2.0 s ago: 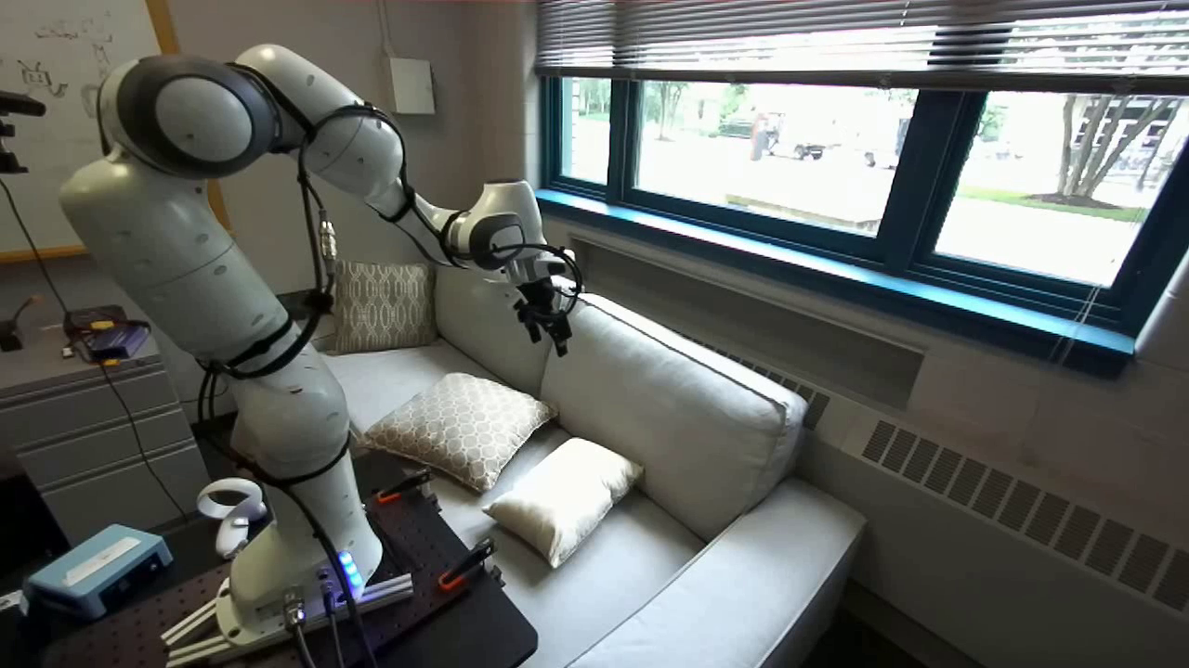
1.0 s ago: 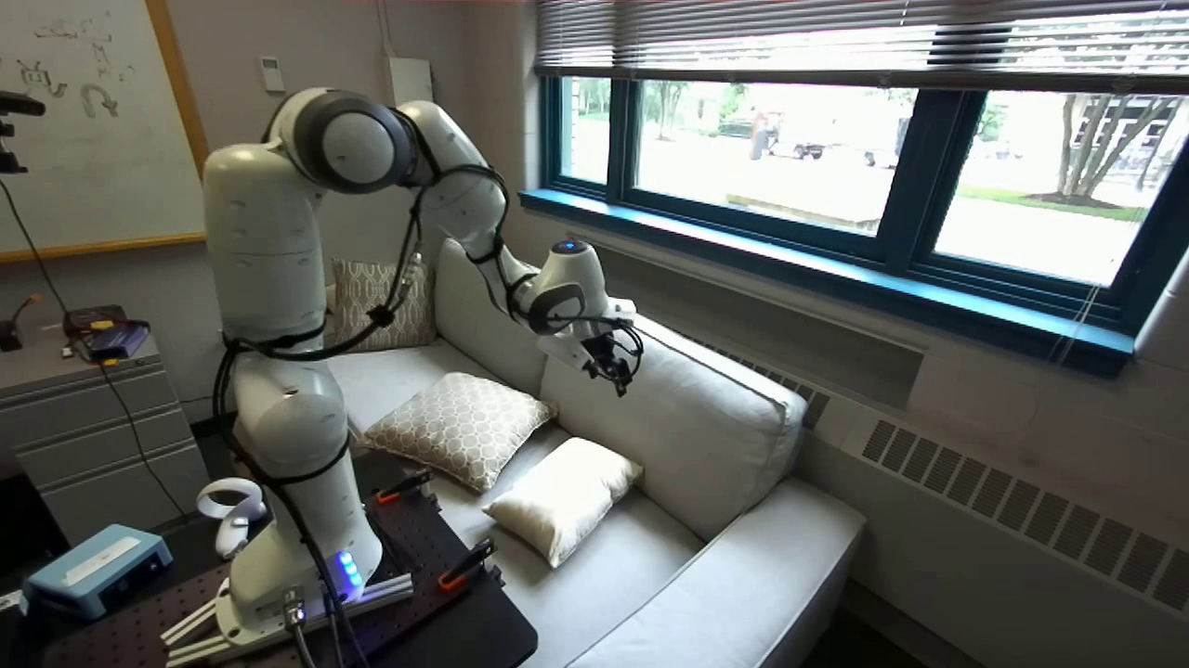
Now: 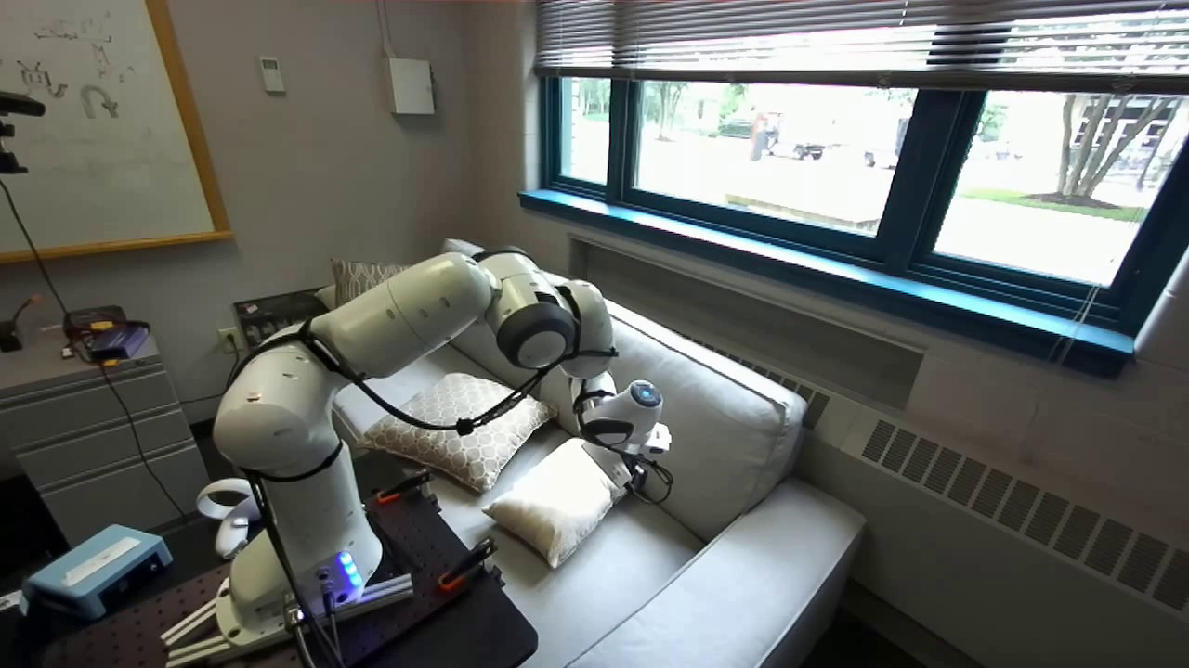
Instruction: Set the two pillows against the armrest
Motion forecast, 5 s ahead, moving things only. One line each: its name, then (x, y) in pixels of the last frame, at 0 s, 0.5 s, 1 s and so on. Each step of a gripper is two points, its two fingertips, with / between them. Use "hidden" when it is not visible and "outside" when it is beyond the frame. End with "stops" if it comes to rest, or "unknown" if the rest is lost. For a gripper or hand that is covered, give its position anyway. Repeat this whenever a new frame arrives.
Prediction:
small white pillow: (563, 497) (563, 497) (560, 496) (557, 494) (553, 492) (560, 499) (572, 509) (592, 521) (629, 538) (655, 548) (649, 553)
gripper: (628, 487)/(606, 462) (630, 484)/(607, 461) (613, 492)/(591, 468) (590, 515)/(570, 490) (571, 504)/(560, 487) (563, 480)/(561, 478) (592, 482)/(592, 482) (605, 505)/(605, 505) (644, 516)/(644, 516) (663, 514)/(663, 514) (644, 522)/(644, 522)

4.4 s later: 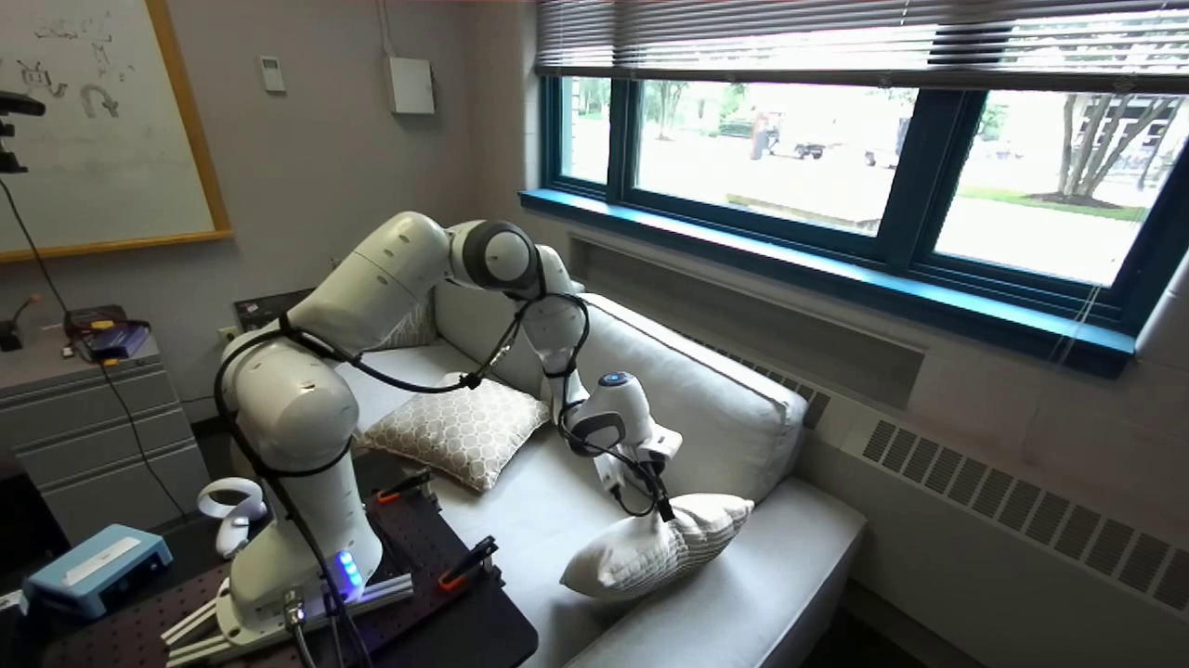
small white pillow: (656, 547) (650, 552) (646, 559) (654, 564) (652, 566) (643, 565) stops
gripper: (665, 514)/(665, 514) (646, 520)/(646, 520) (650, 530)/(650, 530) (678, 542)/(678, 542) (681, 540)/(680, 539) (679, 533)/(672, 520) (683, 530)/(672, 511) (691, 493)/(679, 477) (628, 419)/(613, 402) (613, 413)/(598, 396) (628, 435)/(611, 416)

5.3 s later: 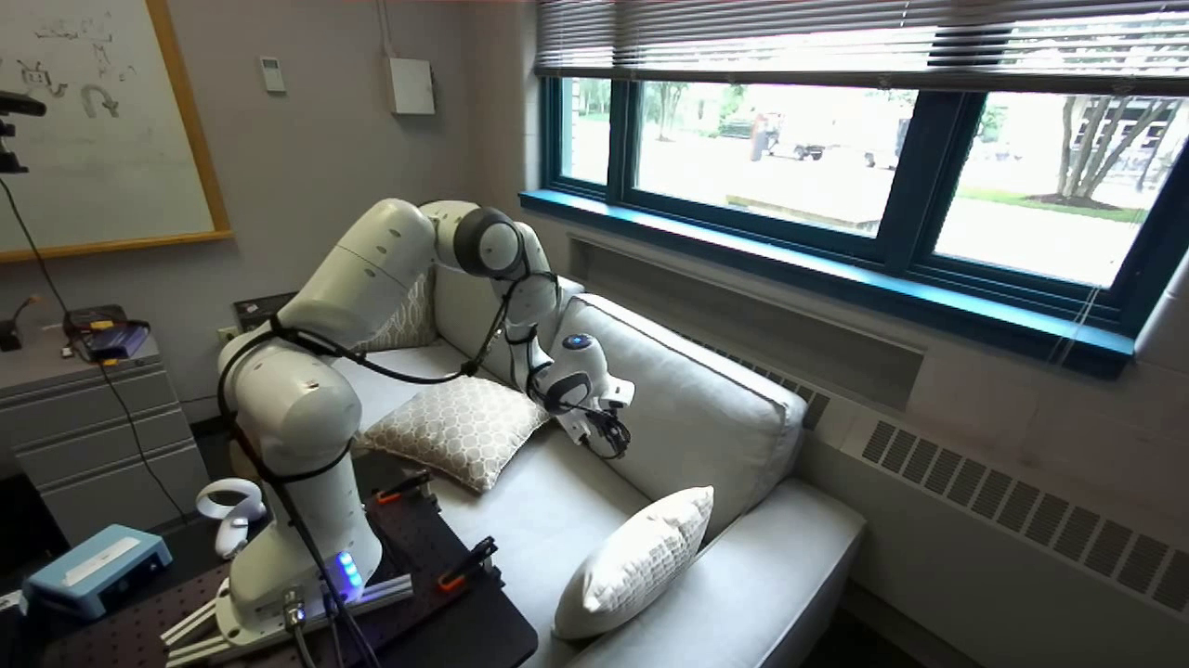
gripper: (621, 454)/(604, 434) (568, 483)/(550, 462) (521, 502)/(501, 480) (530, 495)/(510, 474) (555, 440)/(535, 420) (553, 426)/(535, 405) (529, 431)/(513, 409) (518, 444)/(502, 423) (507, 462)/(494, 439) (491, 464)/(480, 438) (482, 465)/(472, 440)

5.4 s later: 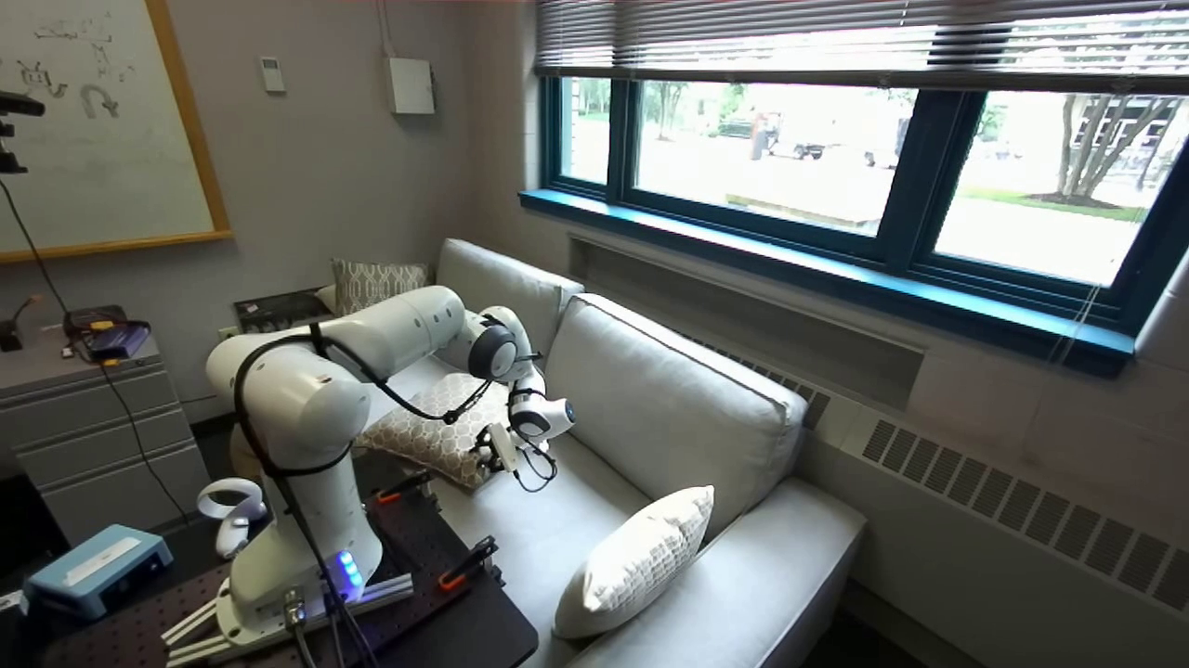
beige patterned pillow: (451, 427) (451, 427) (453, 426) (455, 426) (457, 425) (469, 427) (503, 447) (549, 475) (565, 490) (580, 504) (591, 514)
gripper: (478, 464)/(472, 450) (472, 460)/(472, 459) (488, 461)/(487, 460) (517, 460)/(516, 459) (524, 440)/(523, 439) (519, 413)/(519, 412) (548, 417)/(548, 416) (592, 430)/(592, 429) (624, 448)/(625, 446) (614, 463)/(615, 461) (593, 490)/(595, 487)

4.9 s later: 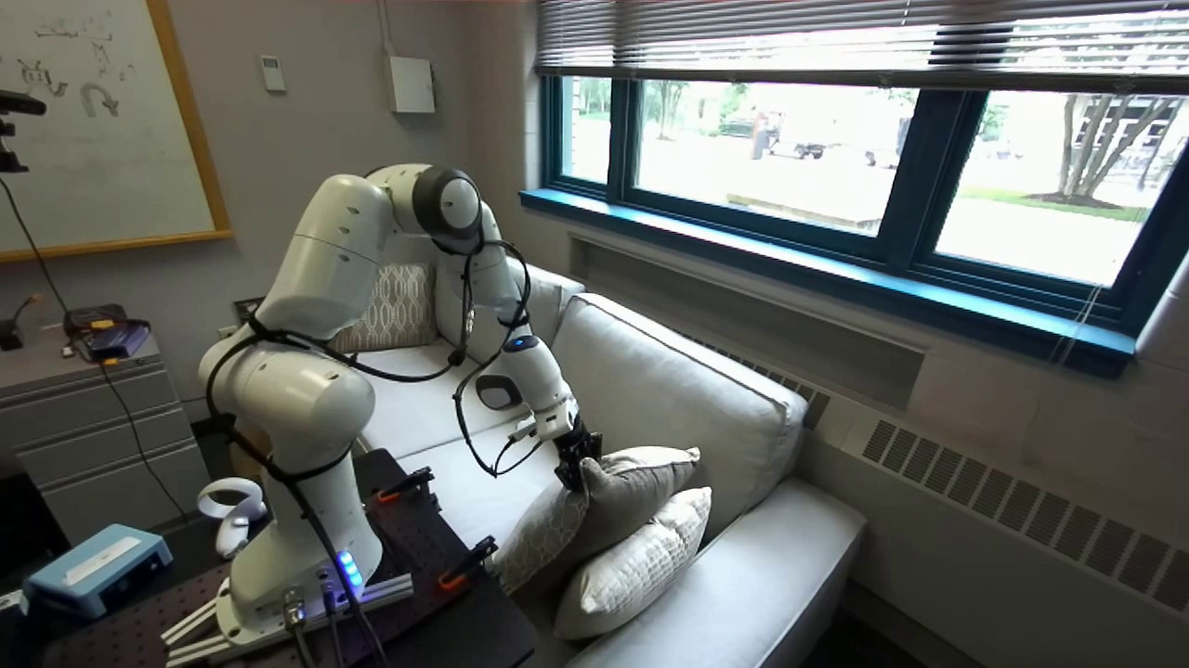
gripper: (595, 484)/(596, 483) (585, 503)/(597, 488) (576, 498)/(595, 470) (577, 460)/(588, 435) (585, 411)/(579, 393) (585, 407)/(568, 394) (597, 437)/(573, 431) (630, 456)/(606, 462) (632, 458)/(608, 465) (640, 455)/(620, 462) (654, 448)/(627, 458)

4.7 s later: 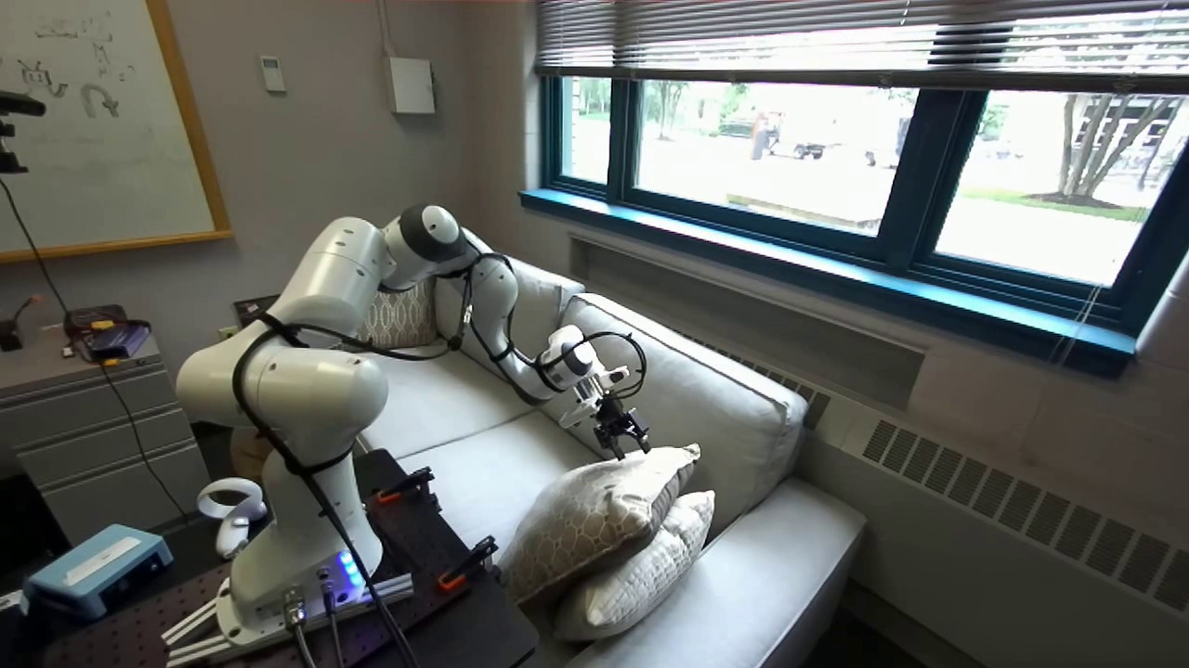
gripper: (648, 449)/(625, 458) (655, 457)/(626, 466) (660, 484)/(628, 488) (650, 486)/(636, 487) (638, 470)/(638, 470) (643, 465)/(642, 465) (648, 456)/(647, 456) (651, 445)/(651, 445) (666, 437)/(666, 437) (654, 455)/(643, 450) (669, 479)/(639, 471)

